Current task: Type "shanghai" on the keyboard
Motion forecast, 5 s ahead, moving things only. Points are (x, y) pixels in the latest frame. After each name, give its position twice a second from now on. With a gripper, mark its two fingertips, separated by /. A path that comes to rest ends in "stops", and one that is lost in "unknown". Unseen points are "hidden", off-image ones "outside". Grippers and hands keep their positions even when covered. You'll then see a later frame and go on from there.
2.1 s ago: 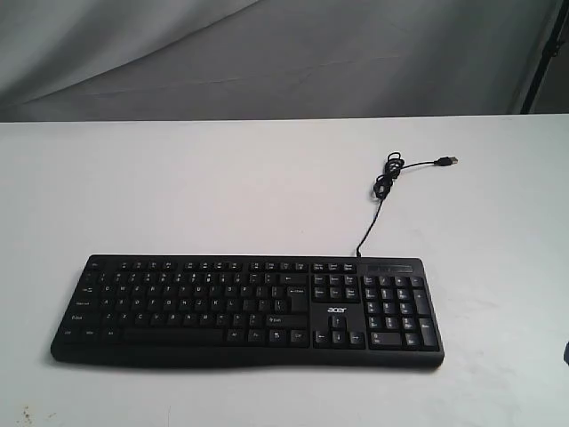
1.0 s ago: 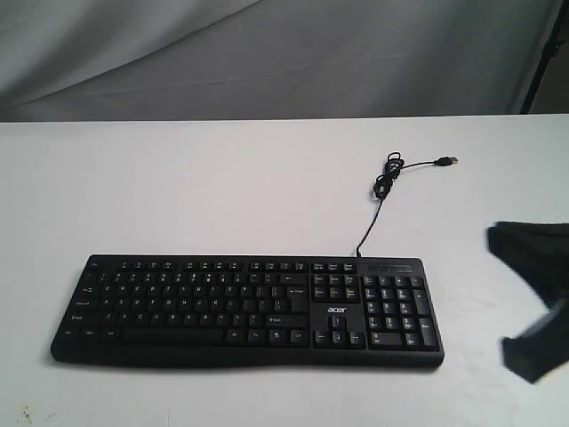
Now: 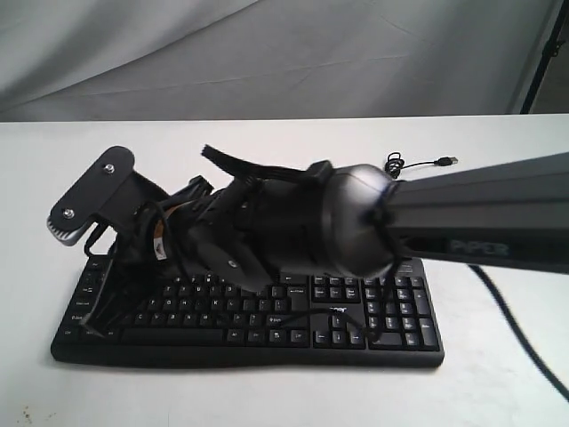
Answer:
robot's right gripper: (119, 255)/(119, 255) (109, 293)/(109, 293) (105, 295)/(105, 295) (110, 294)/(110, 294) (113, 296)/(113, 296) (114, 296)/(114, 296) (109, 287)/(109, 287) (146, 284)/(146, 284) (179, 280)/(179, 280) (177, 291)/(177, 291) (178, 294)/(178, 294)

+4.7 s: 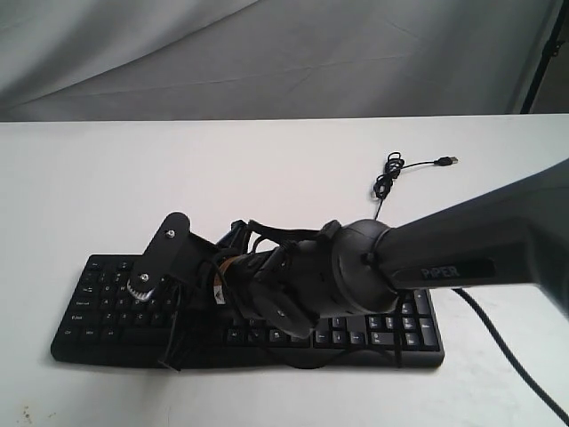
robot's right gripper: (176, 291)/(176, 291) (179, 296)/(179, 296) (180, 297)/(180, 297) (117, 270)/(117, 270) (94, 295)/(94, 295) (93, 292)/(93, 292) (96, 296)/(96, 296) (99, 300)/(99, 300) (153, 280)/(153, 280) (184, 304)/(184, 304) (184, 308)/(184, 308)

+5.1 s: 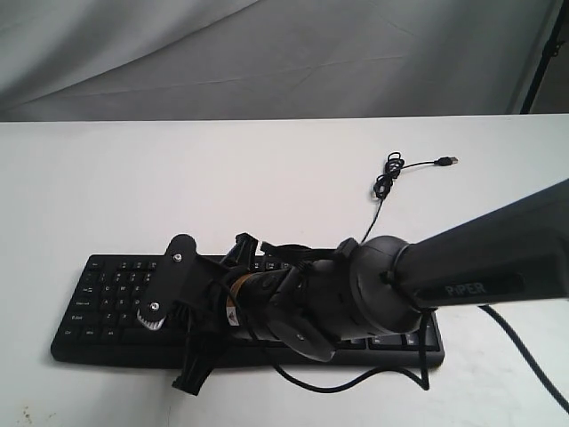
robot's right gripper: (184, 308)/(184, 308) (178, 298)/(178, 298) (159, 290)/(159, 290) (158, 300)/(158, 300) (159, 297)/(159, 297) (163, 301)/(163, 301) (168, 286)/(168, 286) (177, 292)/(177, 292) (178, 298)/(178, 298) (159, 278)/(159, 278) (99, 301)/(99, 301)

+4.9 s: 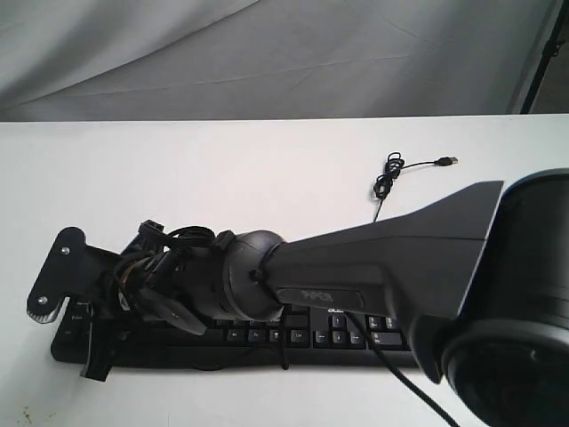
robot's right gripper: (98, 300)/(98, 300) (90, 293)/(90, 293) (95, 300)/(95, 300) (96, 301)/(96, 301) (132, 272)/(132, 272) (206, 277)/(206, 277) (209, 284)/(209, 284) (210, 273)/(210, 273) (281, 286)/(281, 286) (360, 275)/(360, 275) outside

